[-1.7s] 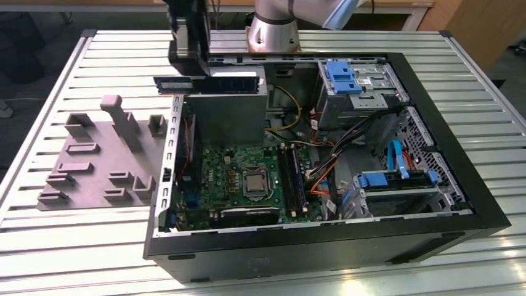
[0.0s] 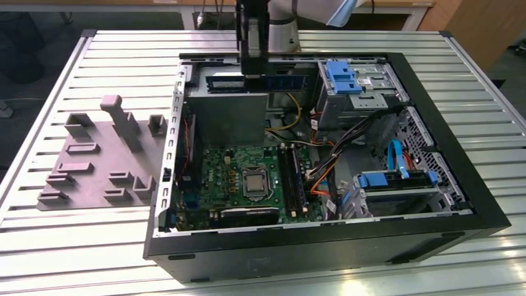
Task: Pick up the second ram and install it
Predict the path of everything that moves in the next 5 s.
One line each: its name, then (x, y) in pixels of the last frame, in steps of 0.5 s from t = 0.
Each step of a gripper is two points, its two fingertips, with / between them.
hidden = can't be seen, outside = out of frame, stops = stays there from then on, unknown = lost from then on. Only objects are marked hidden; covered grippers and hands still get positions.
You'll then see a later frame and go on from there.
blue RAM stick: (256, 84) (266, 84) (275, 83) (284, 83) (294, 83) (298, 83) (298, 84) (298, 85) (299, 86) stops
gripper: (252, 94)/(252, 96) (266, 94)/(266, 96) (280, 94)/(281, 96) (292, 93)/(292, 95) (292, 93)/(292, 95) (292, 93)/(293, 95) (292, 93)/(293, 95) (292, 94)/(293, 96) (292, 95)/(292, 97) stops

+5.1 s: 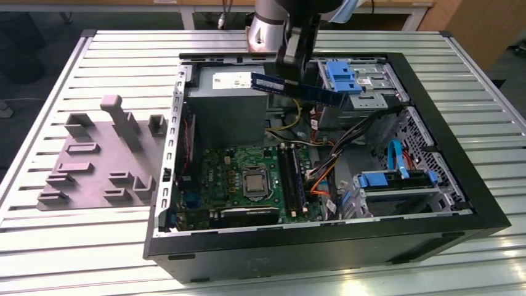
blue RAM stick: (299, 90) (298, 92) (298, 95) (297, 98) (296, 101) (296, 104) (295, 106) (295, 109) (295, 111) (294, 114) (293, 116)
gripper: (292, 99)/(291, 101) (291, 101)/(291, 103) (291, 103)/(290, 105) (291, 105)/(290, 107) (290, 107)/(289, 109) (290, 109)/(288, 110) (290, 111)/(288, 112) (289, 113)/(287, 114) (289, 115)/(287, 115) stops

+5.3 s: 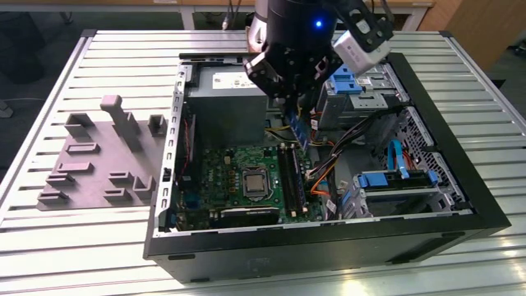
blue RAM stick: (293, 118) (291, 120) (290, 121) (290, 122) (294, 124) (295, 127) (296, 132) (297, 137) (298, 139) stops
gripper: (288, 119)/(286, 119) (288, 120)/(285, 121) (287, 121)/(285, 121) (288, 121)/(286, 122) (292, 124)/(289, 124) (293, 127)/(291, 127) (294, 131)/(292, 131) (295, 134)/(293, 134) (298, 137)/(295, 137) stops

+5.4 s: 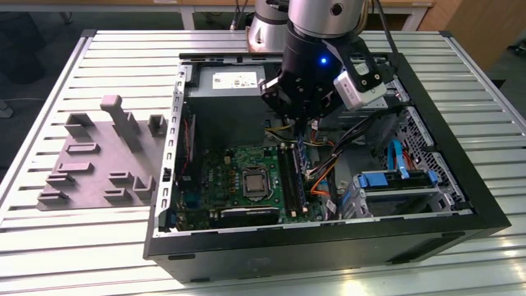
blue RAM stick: (301, 142) (300, 143) (300, 145) (299, 149) (298, 152) (298, 155) (298, 156) (297, 158) (297, 162) (296, 165) (296, 167)
gripper: (298, 139)/(296, 139) (298, 139)/(296, 139) (298, 141)/(296, 141) (297, 144)/(295, 144) (296, 147)/(294, 147) (296, 149)/(294, 149) (296, 149)/(294, 149) (295, 151)/(293, 151) (295, 155)/(293, 155) (294, 159)/(292, 159) (294, 160)/(292, 160)

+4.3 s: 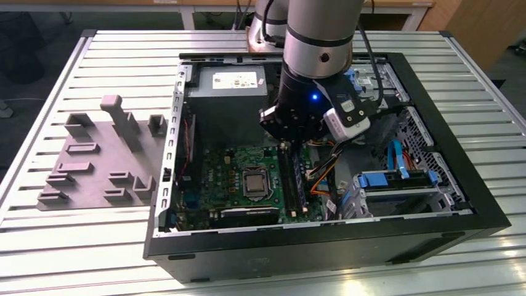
blue RAM stick: (297, 164) (296, 166) (296, 167) (296, 167) (295, 169) (295, 171) (294, 172) (294, 174) stops
gripper: (294, 157)/(292, 157) (294, 160)/(292, 160) (294, 160)/(292, 160) (293, 158)/(291, 158) (293, 161)/(291, 161) (292, 163)/(290, 163) (292, 166)/(290, 166) (292, 167)/(290, 167) (292, 168)/(290, 168) (291, 170)/(289, 170) (288, 171)/(286, 171)

